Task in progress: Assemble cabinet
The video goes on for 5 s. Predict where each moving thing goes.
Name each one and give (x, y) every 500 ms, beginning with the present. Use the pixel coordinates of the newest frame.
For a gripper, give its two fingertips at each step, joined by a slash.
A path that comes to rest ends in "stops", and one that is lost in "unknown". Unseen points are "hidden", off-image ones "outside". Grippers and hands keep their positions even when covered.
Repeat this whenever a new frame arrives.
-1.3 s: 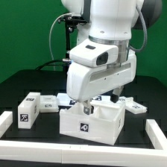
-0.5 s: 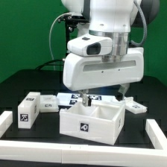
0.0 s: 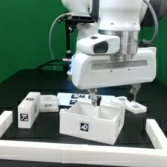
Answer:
white cabinet body: (93, 122) (94, 123) (95, 123) (96, 124) (98, 123) (100, 122) (110, 121) (123, 126) (129, 129) (131, 131) (131, 131)
gripper: (98, 105)/(128, 101) (104, 119)/(137, 118) (113, 120)/(127, 120) (120, 121)/(124, 121) (120, 123)/(124, 123) (120, 121)/(123, 122) (121, 121)/(123, 122) (125, 130)/(126, 131) (129, 135)/(130, 137) (131, 139)/(132, 140) (131, 139)/(131, 141)

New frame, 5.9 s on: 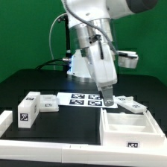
gripper: (103, 99)/(108, 105) (96, 97)/(102, 104) (81, 92)/(83, 101) (62, 87)/(61, 96) (60, 88)/(58, 97) (56, 90)/(53, 100) (53, 89)/(51, 100) (49, 95)/(47, 107) (49, 96)/(48, 108) (51, 98)/(50, 107) (50, 102)/(50, 103)

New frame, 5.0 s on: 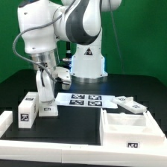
white cabinet door: (48, 106) (69, 102) (83, 98) (110, 92) (115, 92) (124, 94) (125, 96) (124, 98) (126, 99) (130, 100) (132, 100)
gripper: (50, 102)/(50, 103) (75, 96)/(75, 97) (86, 93)/(86, 94) (115, 87)/(115, 88) (119, 88)/(119, 89) (130, 90)/(130, 90) (132, 92)/(132, 93) (129, 95)/(130, 95) (131, 95)/(131, 95) (134, 95)/(135, 96) (138, 96)/(139, 97)

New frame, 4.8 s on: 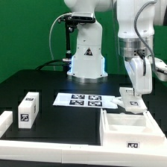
white cabinet door: (132, 100) (131, 101) (131, 102) (132, 103) (135, 107) (137, 112) (139, 117) (141, 123) (141, 123) (141, 122) (141, 122)
gripper: (138, 94)/(138, 95) (137, 97)/(137, 98) (137, 97)/(137, 98) (136, 99)/(136, 100) (142, 102)/(142, 103) (143, 105)/(143, 105) (146, 113)/(146, 114) (148, 119)/(149, 120) (147, 118)/(150, 121) (150, 116)/(158, 125) (152, 113)/(160, 123)

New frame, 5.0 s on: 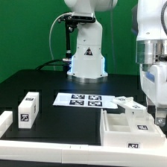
white cabinet door: (130, 104) (130, 104) (130, 104) (130, 104) (130, 104) (130, 104) (130, 104) (130, 104) (129, 104) (133, 106) (136, 103)
gripper: (152, 113)/(160, 123) (152, 111)/(160, 121) (150, 95)/(164, 105) (146, 96)/(161, 105) (139, 90)/(152, 100) (132, 96)/(149, 106) (129, 96)/(146, 105) (124, 97)/(141, 107) (128, 100)/(140, 107) (133, 103)/(135, 104) (137, 99)/(138, 100)

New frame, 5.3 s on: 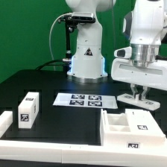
white cabinet door: (139, 102) (132, 100) (125, 100) (120, 100) (118, 101) (120, 100) (107, 99) (95, 98) (86, 97) (98, 95) (105, 94)
gripper: (139, 98)/(141, 99) (126, 96)/(128, 96) (123, 97)/(126, 97) (118, 97)/(119, 97) (119, 98)/(119, 98) (119, 98)/(119, 97) (109, 97)/(109, 96) (97, 95)/(97, 94) (86, 93)/(86, 92) (103, 89)/(103, 88) (104, 96)/(104, 95)

